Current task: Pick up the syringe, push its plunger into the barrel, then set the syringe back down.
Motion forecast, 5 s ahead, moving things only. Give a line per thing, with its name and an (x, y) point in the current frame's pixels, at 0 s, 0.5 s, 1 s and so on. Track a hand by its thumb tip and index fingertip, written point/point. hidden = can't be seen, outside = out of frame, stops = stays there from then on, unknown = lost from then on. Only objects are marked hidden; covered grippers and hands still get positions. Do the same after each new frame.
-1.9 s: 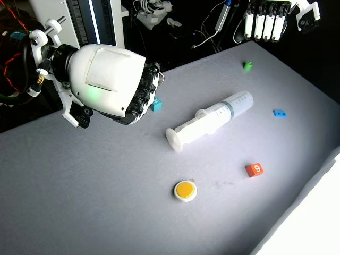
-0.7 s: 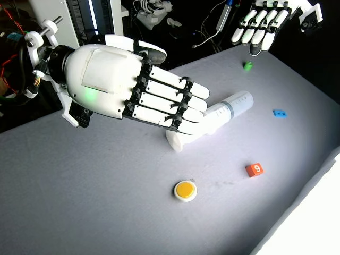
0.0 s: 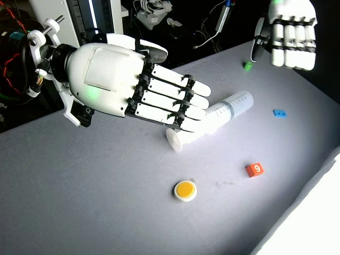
large translucent plastic syringe: (211, 120) (211, 120) (211, 120) (211, 120) (211, 119) (210, 119) (208, 118) (203, 114) (203, 113) (210, 110) (220, 104)
left robot hand: (167, 53)/(210, 92) (166, 53)/(210, 92) (166, 53)/(210, 92) (166, 53)/(210, 91) (167, 57)/(211, 91) (167, 56)/(211, 89) (167, 54)/(212, 88) (169, 53)/(213, 86) (168, 53)/(212, 87) (176, 50)/(216, 97) (190, 45)/(222, 111)
right robot hand: (253, 61)/(277, 66) (236, 67)/(273, 92) (215, 70)/(248, 101) (205, 79)/(232, 113) (207, 90)/(235, 122) (205, 91)/(231, 123) (205, 92)/(228, 126) (207, 92)/(220, 121) (208, 92)/(217, 118) (211, 88)/(223, 116) (218, 83)/(234, 112)

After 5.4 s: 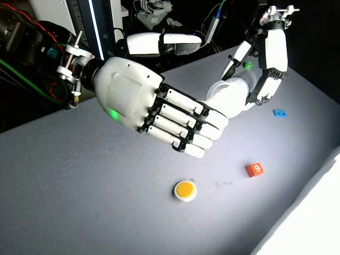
large translucent plastic syringe: (228, 99) (233, 96) (233, 95) (234, 92) (235, 90) (236, 89) (234, 90) (227, 93) (227, 104) (228, 111) (229, 119)
left robot hand: (201, 40)/(228, 123) (211, 39)/(237, 113) (212, 42)/(236, 110) (215, 38)/(238, 101) (218, 36)/(239, 95) (218, 35)/(240, 92) (208, 44)/(231, 103) (179, 63)/(204, 123) (166, 71)/(192, 126) stops
right robot hand: (223, 79)/(243, 109) (224, 77)/(246, 107) (225, 78)/(246, 106) (226, 77)/(245, 105) (225, 76)/(244, 105) (225, 76)/(244, 105) (224, 76)/(243, 106) (219, 79)/(237, 108) (219, 91)/(234, 119) (220, 100)/(234, 125) (212, 104)/(245, 137)

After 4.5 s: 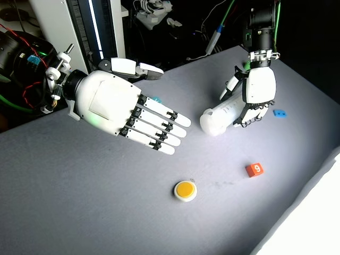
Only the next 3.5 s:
large translucent plastic syringe: (228, 111) (229, 119) stops
left robot hand: (164, 72)/(191, 124) (164, 72)/(191, 123) (164, 72)/(183, 121) (164, 65)/(163, 111) (161, 79)/(149, 105) (158, 92)/(145, 103) (157, 91)/(144, 101) (156, 89)/(143, 99)
right robot hand: (220, 100)/(234, 125) (212, 104)/(245, 137) (216, 92)/(250, 128) (218, 75)/(249, 95) (224, 62)/(239, 62) (227, 55)/(233, 47) (226, 52)/(232, 44) (224, 50)/(231, 41)

